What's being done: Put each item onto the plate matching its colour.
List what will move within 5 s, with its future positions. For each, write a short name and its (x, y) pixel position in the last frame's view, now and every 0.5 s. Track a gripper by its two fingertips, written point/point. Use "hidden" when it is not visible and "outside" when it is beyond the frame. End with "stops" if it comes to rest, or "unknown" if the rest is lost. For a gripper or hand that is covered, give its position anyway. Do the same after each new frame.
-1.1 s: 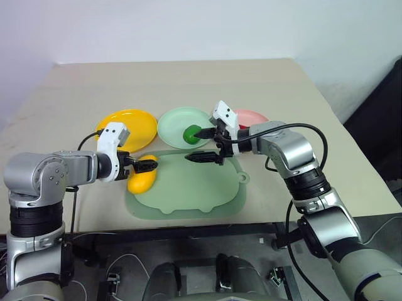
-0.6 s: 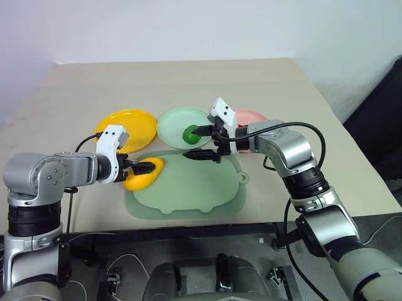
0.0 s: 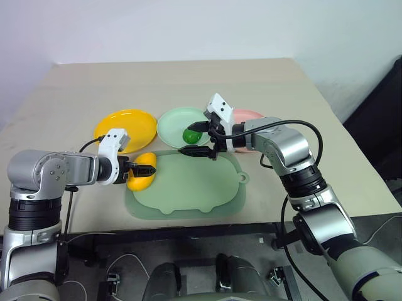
yellow mango: (142, 172) (143, 172) (143, 171) (144, 171) (144, 171) (141, 165) (136, 159) (116, 149) (117, 142) (119, 134) (120, 127)
left gripper: (156, 171)/(151, 167) (158, 174)/(151, 170) (160, 172)/(150, 167) (159, 174)/(146, 167) (159, 174)/(143, 167) (156, 169)/(141, 161) (152, 164)/(136, 156) (130, 155)/(112, 147) (128, 149)/(110, 141) (128, 142)/(110, 134) (127, 135)/(111, 128)
right gripper: (178, 150)/(187, 128) (177, 149)/(187, 127) (176, 148)/(186, 125) (176, 148)/(186, 125) (177, 147)/(187, 125) (176, 147)/(186, 124) (176, 146)/(186, 124) (184, 144)/(193, 121) (188, 144)/(197, 120) stops

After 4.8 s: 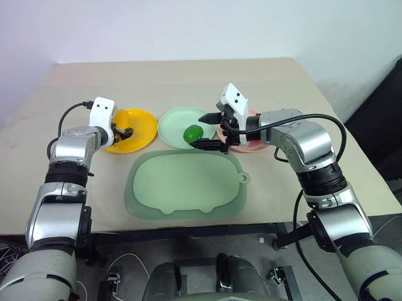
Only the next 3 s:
left gripper: (126, 135)/(109, 129) (129, 135)/(112, 128) (132, 134)/(116, 127) (129, 121)/(111, 115) (138, 118)/(119, 111) (149, 117)/(129, 109) (160, 117)/(139, 108)
right gripper: (189, 144)/(198, 120) (189, 145)/(199, 121) (190, 147)/(200, 123) (190, 146)/(200, 122) (205, 134)/(218, 114) (224, 119)/(241, 105) (243, 105)/(264, 95)

